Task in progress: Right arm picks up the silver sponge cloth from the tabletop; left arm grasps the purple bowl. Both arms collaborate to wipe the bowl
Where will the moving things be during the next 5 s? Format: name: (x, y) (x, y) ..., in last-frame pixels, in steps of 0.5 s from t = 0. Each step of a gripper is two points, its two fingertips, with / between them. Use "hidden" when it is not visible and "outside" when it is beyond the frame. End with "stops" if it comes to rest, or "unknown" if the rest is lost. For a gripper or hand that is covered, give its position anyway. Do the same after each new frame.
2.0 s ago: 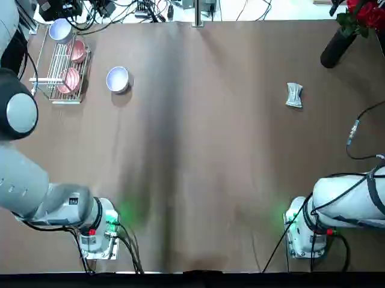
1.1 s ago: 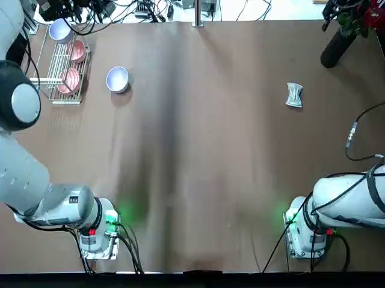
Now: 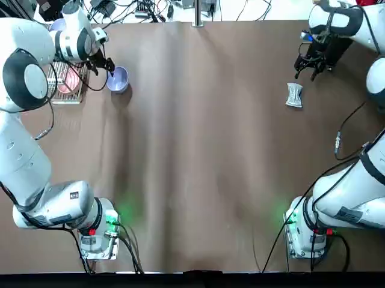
purple bowl: (118, 80) (118, 80) (121, 80) (144, 80) (167, 81) (188, 83) (201, 91) (209, 94) stops
silver sponge cloth: (294, 95) (294, 95) (293, 94) (286, 83) (279, 72) (266, 65) (244, 67) (225, 75) (216, 88) (210, 96) (209, 96)
left gripper: (112, 76)/(97, 76) (111, 83)/(100, 83) (112, 84)/(109, 85) (135, 83)/(132, 84) (158, 82)/(155, 83) (178, 84)/(176, 86) (193, 92)/(191, 94) (201, 96)/(199, 98) stops
right gripper: (296, 79)/(312, 81) (292, 89)/(303, 91) (291, 95)/(298, 96) (284, 83)/(290, 84) (278, 72)/(282, 73) (266, 65)/(269, 65) (244, 67)/(248, 67) (225, 75)/(228, 76) (214, 88)/(218, 88) (209, 96)/(212, 97) (209, 98)/(212, 99)

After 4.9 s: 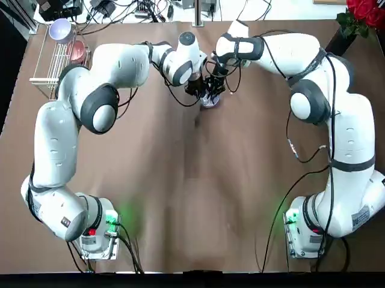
purple bowl: (209, 94) (210, 96) (210, 95) (209, 94) (209, 94) (209, 93) (203, 86) (181, 78) (144, 76) (125, 80) (123, 83)
silver sponge cloth: (209, 95) (212, 98) (214, 99) (215, 94) (214, 93) (218, 89) (243, 79) (272, 73) (287, 85) (294, 93) (294, 94)
left gripper: (201, 95)/(199, 98) (203, 97)/(200, 99) (202, 97)/(200, 99) (201, 95)/(199, 98) (201, 95)/(199, 97) (201, 94)/(198, 96) (194, 87)/(192, 89) (173, 77)/(170, 80) (136, 75)/(134, 77) (118, 80)/(115, 82) (118, 72)/(107, 72)
right gripper: (208, 98)/(212, 98) (212, 99)/(216, 100) (214, 99)/(218, 99) (216, 94)/(219, 94) (214, 92)/(217, 92) (218, 88)/(221, 89) (241, 79)/(245, 79) (271, 73)/(275, 73) (286, 85)/(290, 86) (291, 89)/(300, 91) (298, 67)/(313, 69)

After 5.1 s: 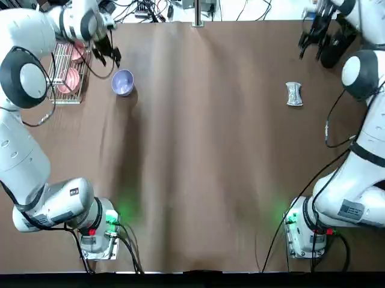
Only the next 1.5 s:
left gripper: (119, 67)/(105, 66) (113, 36)/(96, 34) (103, 17)/(86, 16) outside
right gripper: (301, 58)/(317, 60) (324, 7)/(343, 9) outside (330, 4)/(348, 5)

